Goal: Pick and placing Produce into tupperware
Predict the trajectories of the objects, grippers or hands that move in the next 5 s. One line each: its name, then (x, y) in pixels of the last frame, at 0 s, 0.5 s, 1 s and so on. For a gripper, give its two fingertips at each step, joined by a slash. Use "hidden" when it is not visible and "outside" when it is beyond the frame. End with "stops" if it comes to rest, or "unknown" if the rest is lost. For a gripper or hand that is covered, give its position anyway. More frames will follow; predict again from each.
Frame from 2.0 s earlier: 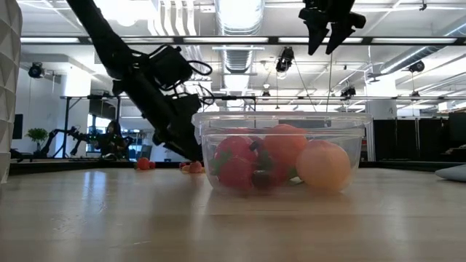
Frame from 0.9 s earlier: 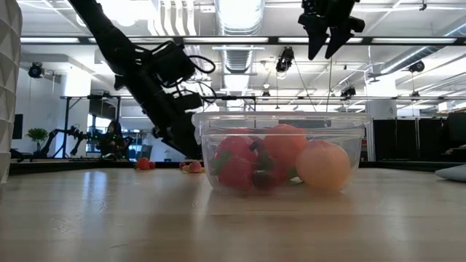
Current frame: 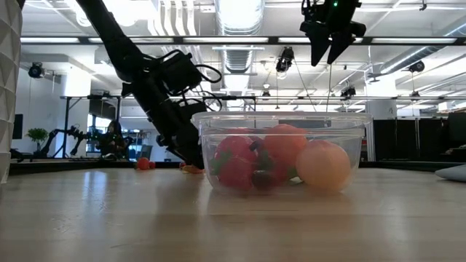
small pale pink toy fruit: (197, 168) (198, 168) (206, 135) (233, 85) (262, 98) (283, 165) (286, 170) (288, 174) stops
robot's left gripper: (197, 166)/(202, 168) (199, 167)/(201, 168) (209, 136)/(211, 135) (227, 62)/(228, 56) (245, 107)/(250, 97) (242, 94)/(257, 71) (181, 108)/(189, 105) (196, 148)/(200, 149) (192, 162)/(197, 165) (191, 165)/(195, 165) (194, 166)/(198, 166)
robot's right gripper: (314, 66)/(329, 64) (315, 66)/(328, 64) (316, 65)/(328, 64) (320, 58)/(330, 57) (328, 60)/(338, 59) (333, 62)/(342, 60) (316, 56)/(322, 53) (319, 60)/(326, 57) (317, 59)/(325, 57) (314, 59)/(323, 56) (313, 58)/(323, 56)

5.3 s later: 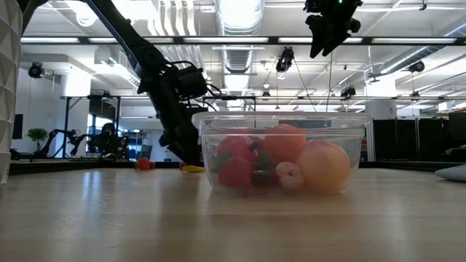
yellow toy corn: (193, 169) (193, 169) (193, 169) (192, 169) (205, 149) (221, 124) (243, 87) hidden hidden hidden hidden
robot's left gripper: (193, 166)/(198, 166) (187, 169)/(193, 168) (189, 174)/(196, 174) (192, 172)/(194, 172) (197, 158)/(198, 158) (226, 117)/(226, 116) (242, 90)/(243, 89) (248, 88)/(257, 71) (212, 90)/(224, 78) (181, 102)/(194, 96) (175, 121)/(188, 117)
robot's right gripper: (313, 58)/(323, 56) (313, 58)/(323, 56) (313, 58)/(323, 56) (313, 58)/(323, 56) (313, 59)/(324, 57) (324, 64)/(336, 62) (349, 66)/(358, 63) (362, 66)/(372, 65) (353, 60)/(364, 61) (317, 77)/(329, 84) (291, 122)/(304, 124)

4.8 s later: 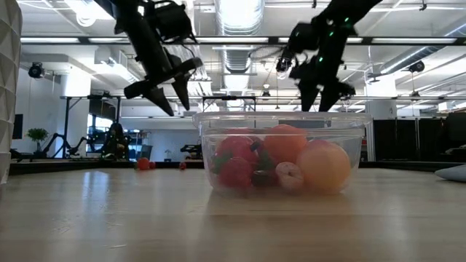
red toy fruit: hidden hidden hidden hidden hidden hidden hidden hidden hidden (277, 89) (306, 23)
robot's left gripper: (175, 115)/(188, 110) (177, 126)/(189, 124) (184, 123)/(196, 119) (188, 121)/(199, 117) (188, 121)/(200, 117) (188, 121)/(200, 117) (188, 121)/(200, 117) (188, 121)/(200, 117) (189, 121)/(199, 118) (190, 121)/(198, 120) (182, 132)/(188, 133)
robot's right gripper: (305, 114)/(319, 117) (271, 116)/(285, 117) (274, 142)/(291, 142) (268, 151)/(285, 152) (268, 159)/(286, 159) (266, 162)/(284, 163) (267, 165)/(283, 166) (270, 167)/(283, 167) (267, 154)/(280, 155) (268, 94)/(279, 98) (291, 32)/(303, 42)

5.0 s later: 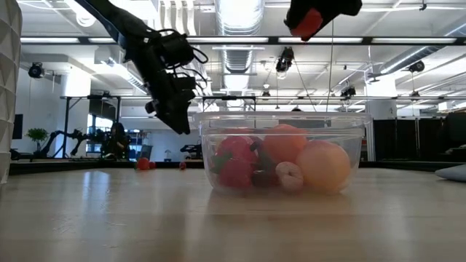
red toy fruit: (306, 23) (308, 88) (310, 143) stops
robot's left gripper: (182, 132)/(188, 133) (182, 133)/(188, 133) (183, 132)/(189, 132) (179, 131)/(185, 131) (138, 134)/(147, 135) (134, 146)/(140, 146) (125, 146)/(136, 149) (129, 151)/(146, 150) (134, 158)/(152, 156) (138, 155)/(153, 153) (148, 149)/(158, 149)
robot's right gripper: (291, 32)/(303, 42) (296, 91)/(309, 98) (289, 99)/(309, 106) (291, 53)/(317, 60) (297, 40)/(322, 49) (296, 48)/(321, 54) (298, 53)/(321, 56) (303, 67)/(322, 69) stops

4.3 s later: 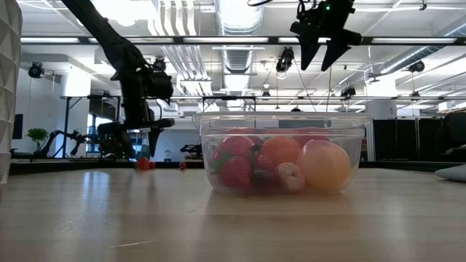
robot's left gripper: (134, 157)/(151, 156) (149, 146)/(160, 145) (148, 147)/(156, 149) (156, 144)/(163, 147) (171, 143)/(180, 143) (148, 150)/(161, 150) (134, 150)/(147, 152) (132, 158)/(148, 159) (135, 162)/(151, 162) (133, 166)/(149, 168) (137, 166)/(146, 167)

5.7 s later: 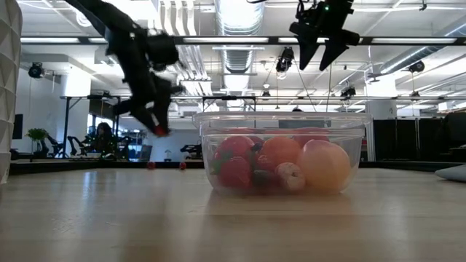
red strawberry with green leaves: (160, 130) (195, 102) (220, 85) (244, 88) (261, 155) stops
robot's left gripper: (157, 135)/(165, 133) (195, 107)/(197, 96) (230, 90)/(236, 71) (234, 87)/(246, 57) (222, 92)/(237, 64) (174, 79)/(188, 67) (154, 71)/(167, 62) (146, 87)/(160, 82) (146, 89)/(159, 84) (152, 87)/(165, 81) (153, 87)/(167, 80)
robot's right gripper: (303, 70)/(321, 70) (309, 75)/(322, 73) (326, 81)/(336, 76) (334, 78)/(345, 74) (328, 69)/(340, 67) (305, 59)/(316, 66) (243, 95)/(258, 108) (229, 133)/(243, 137) (224, 147)/(239, 150) (220, 158)/(235, 160) (215, 159)/(230, 163)

